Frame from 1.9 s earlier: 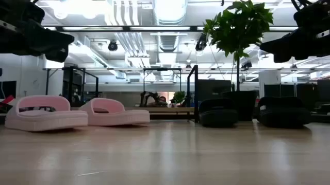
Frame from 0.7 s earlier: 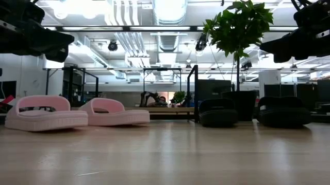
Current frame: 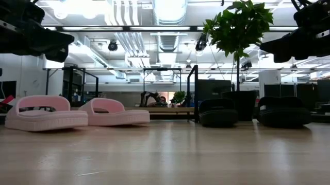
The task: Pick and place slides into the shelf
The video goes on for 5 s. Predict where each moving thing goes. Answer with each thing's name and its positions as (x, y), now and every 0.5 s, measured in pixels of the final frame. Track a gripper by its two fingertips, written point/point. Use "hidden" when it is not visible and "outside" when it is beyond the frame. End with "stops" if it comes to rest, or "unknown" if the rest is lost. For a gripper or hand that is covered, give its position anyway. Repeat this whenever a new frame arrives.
robot's left gripper: (71, 42)/(71, 42) (71, 42)/(71, 42) (71, 42)/(71, 42) (71, 42)/(71, 42) (71, 41)/(71, 41) (73, 26)/(73, 26) (85, 13)/(80, 8) (87, 10)/(82, 3) (91, 16)/(87, 9) (91, 16)/(87, 10) (91, 20)/(87, 14)
robot's right gripper: (260, 48)/(260, 48) (260, 48)/(260, 48) (260, 48)/(260, 48) (260, 48)/(260, 48) (260, 47)/(260, 47) (260, 23)/(260, 23) (244, 9)/(241, 12) (231, 9)/(228, 12) (243, 38)/(242, 39) (267, 72)/(266, 71) (279, 94)/(276, 90)

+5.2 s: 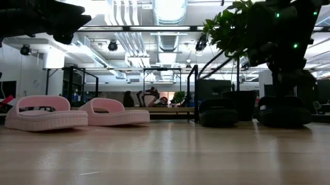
black slide sandal: (284, 113) (284, 113) (284, 113) (281, 105) (275, 71) (247, 21) (203, 1) (180, 3) (174, 2) stops
robot's left gripper: (91, 21)/(87, 15) (91, 21)/(87, 15) (91, 21)/(87, 15) (91, 21)/(87, 15) (91, 20)/(87, 14) (91, 21)/(87, 15) (89, 10)/(81, 2) (97, 1)/outside outside outside outside
robot's right gripper: (277, 98)/(275, 93) (279, 103)/(277, 97) (279, 106)/(278, 101) (276, 100)/(276, 100) (267, 75)/(267, 75) (239, 23)/(239, 23) outside outside outside outside outside

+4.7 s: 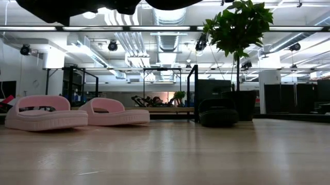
black slide sandal: (173, 2) (173, 2) (172, 2) (162, 1) (164, 2) (153, 15) (134, 35) (116, 47) (110, 67) (105, 81) (99, 94)
robot's left gripper: outside outside outside outside outside outside (113, 17)/(113, 18) (105, 35)/(106, 36) (106, 55)/(107, 57) (98, 75)/(99, 76) (97, 85)/(97, 86)
robot's right gripper: outside outside outside outside outside outside (218, 2)/(220, 5) (219, 5)/(220, 7) (219, 7)/(220, 9) (219, 9)/(221, 11) (220, 10)/(221, 11)

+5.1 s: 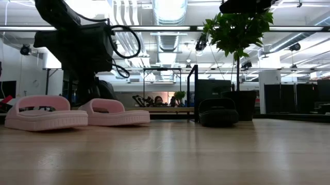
black slide sandal: (98, 97) (97, 98) (97, 100) (97, 100) (97, 100) (97, 100) (97, 100) (94, 100) (91, 99) stops
robot's left gripper: (97, 86)/(97, 88) (95, 84)/(96, 89) (95, 81)/(93, 85) (92, 78)/(91, 86) (95, 82)/(94, 92) (96, 87)/(95, 94) (95, 89)/(95, 89) (91, 87)/(91, 87) (86, 89)/(86, 89) (87, 89)/(86, 92) (88, 82)/(87, 88)

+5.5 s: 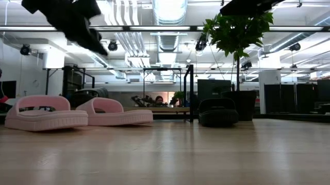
robot's left gripper: (105, 50)/(101, 46) (120, 13)/(115, 9) (118, 16)/(113, 12) (116, 20)/(110, 16) (115, 23)/(109, 19) (115, 21)/(108, 17) (115, 24)/(109, 20) (118, 18)/(113, 15) outside outside outside
robot's right gripper: (220, 13)/(221, 14) (221, 37)/(221, 35) (218, 79)/(219, 71) (219, 104)/(220, 93) (219, 105)/(221, 97) (220, 104)/(220, 101) (218, 98)/(218, 98) (217, 58)/(217, 58) outside outside outside

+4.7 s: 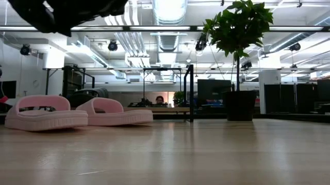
black slide sandal: hidden hidden hidden hidden hidden hidden (181, 5) (147, 22) (129, 51) (126, 70) (124, 89)
robot's left gripper: outside outside outside outside outside outside outside (121, 11)/(121, 11) (118, 39)/(118, 40) (119, 59)/(120, 60) (119, 80)/(120, 81)

